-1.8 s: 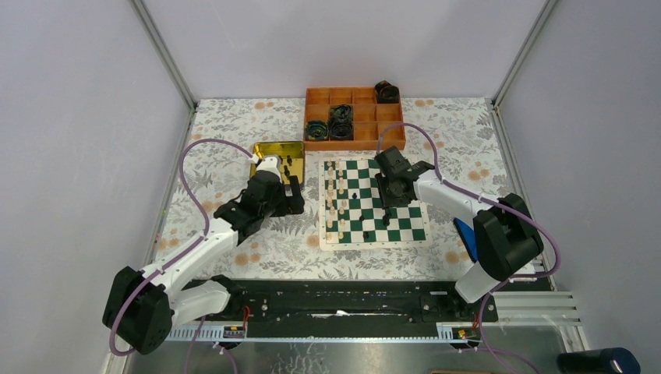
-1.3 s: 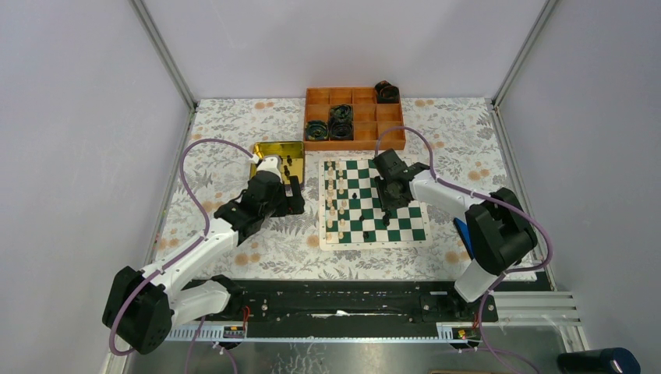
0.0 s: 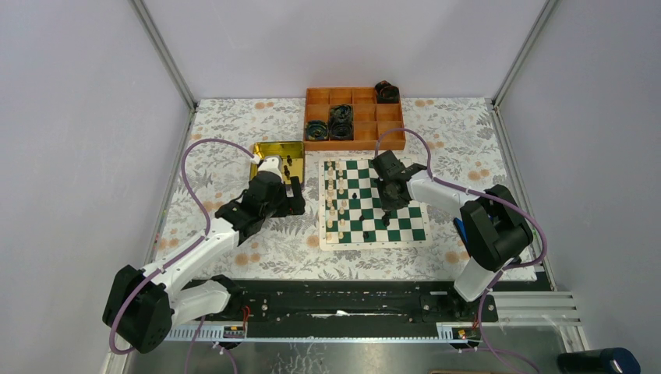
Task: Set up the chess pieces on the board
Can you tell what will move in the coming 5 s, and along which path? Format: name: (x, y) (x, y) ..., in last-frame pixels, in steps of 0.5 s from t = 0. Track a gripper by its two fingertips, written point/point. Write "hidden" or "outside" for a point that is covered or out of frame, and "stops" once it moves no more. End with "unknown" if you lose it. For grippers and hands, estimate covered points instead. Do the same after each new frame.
black chess piece: (387, 212) (390, 212) (407, 213) (415, 217) (417, 220) stops
right gripper: (385, 211)/(390, 210) (387, 210)/(393, 209) (404, 210)/(410, 210) (411, 214)/(418, 214) (414, 216)/(420, 216) (414, 218)/(420, 218) (414, 219)/(421, 219) (414, 220)/(421, 219) (413, 218)/(421, 217) (408, 215)/(417, 214) (395, 213)/(405, 212)

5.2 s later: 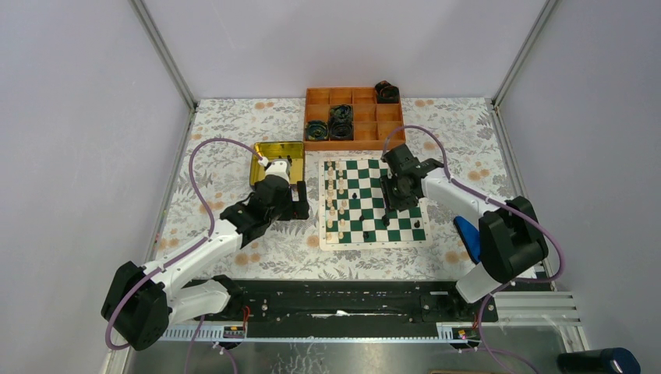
tall black chess piece: (386, 221) (386, 221) (386, 221) (386, 221) (387, 220) (398, 210) (411, 206) (414, 208) stops
right gripper: (388, 212)/(399, 211) (385, 214)/(396, 213) (383, 219)/(394, 217) (384, 218)/(390, 217) (385, 217)/(391, 216) (395, 208)/(401, 207) (407, 203)/(414, 203) (411, 205)/(417, 205) (412, 207)/(418, 207) (412, 209)/(419, 208) (400, 208)/(410, 207)

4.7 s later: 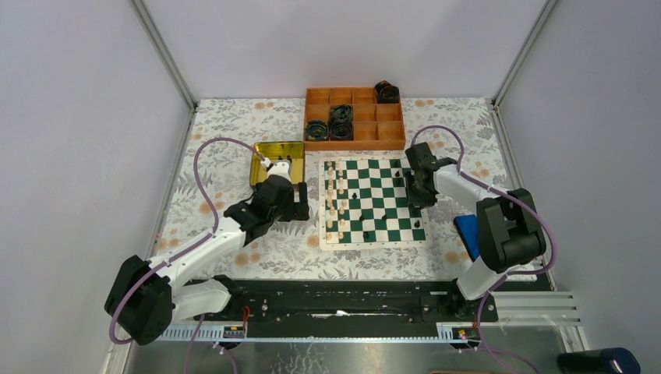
black chess piece: (366, 236) (366, 236) (366, 236) (366, 236) (366, 236) (368, 232) (382, 226) (405, 227) (415, 230) (418, 231) (419, 233)
right gripper: (411, 209)/(420, 208) (390, 207)/(401, 206) (369, 223)/(380, 220) (363, 233)/(372, 229) (363, 233)/(370, 231) (366, 229)/(372, 228) (379, 224)/(386, 223) (402, 225)/(408, 225) (412, 227)/(418, 227) (415, 229)/(421, 228) (416, 230)/(422, 230)

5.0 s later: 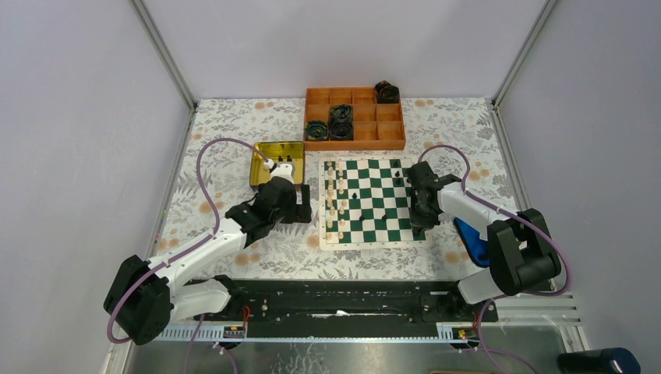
black pawn: (383, 217) (383, 217) (383, 217) (383, 217) (383, 217) (383, 217) (383, 217) (384, 246) (383, 255) stops
right gripper: (416, 230)/(422, 230) (414, 229)/(424, 229) (404, 222)/(414, 221) (393, 214)/(403, 213) (384, 212)/(394, 210) (381, 215)/(391, 213) (381, 215)/(387, 214) (383, 215)/(388, 214) (382, 213)/(391, 212) (382, 236)/(392, 234) (381, 255)/(390, 252)

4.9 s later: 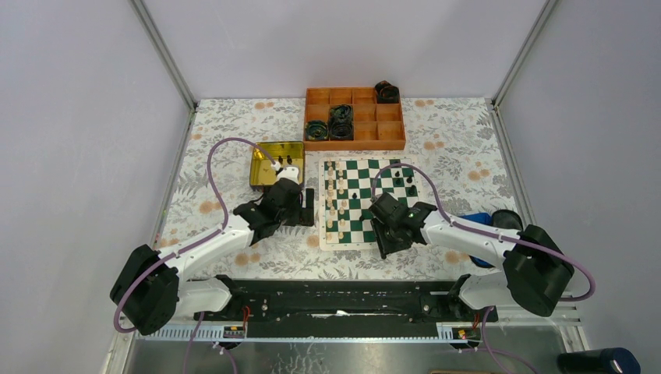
black pawn: (383, 256) (383, 256) (383, 256) (383, 255) (383, 233) (388, 217) (394, 204) (399, 192) stops
right gripper: (381, 255)/(390, 252) (380, 255)/(388, 253) (381, 255)/(387, 254) (381, 254)/(387, 253) (380, 232)/(386, 230) (385, 216)/(391, 215) (391, 202)/(397, 201) (396, 190)/(402, 190) stops

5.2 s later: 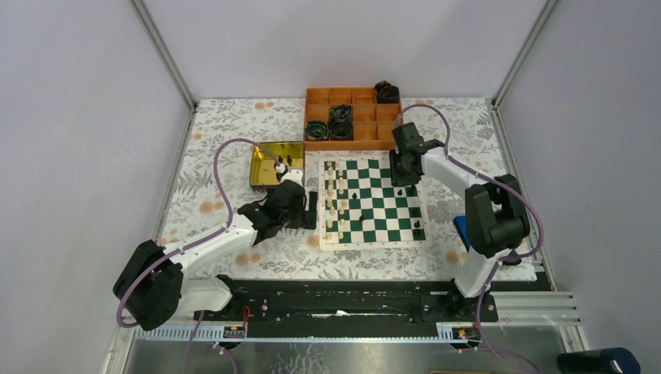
black pawn: (354, 195) (354, 195) (354, 195) (354, 195) (355, 195) (355, 194) (360, 192) (373, 193) (391, 203) (399, 205) (400, 202)
right gripper: (393, 186)/(405, 186) (369, 196)/(379, 194) (355, 198)/(365, 196) (352, 196)/(362, 194) (352, 194)/(361, 193) (353, 194)/(360, 192) (358, 191)/(364, 190) (370, 192)/(376, 192) (388, 202)/(395, 202) (396, 204)/(402, 204) (397, 200)/(403, 200)

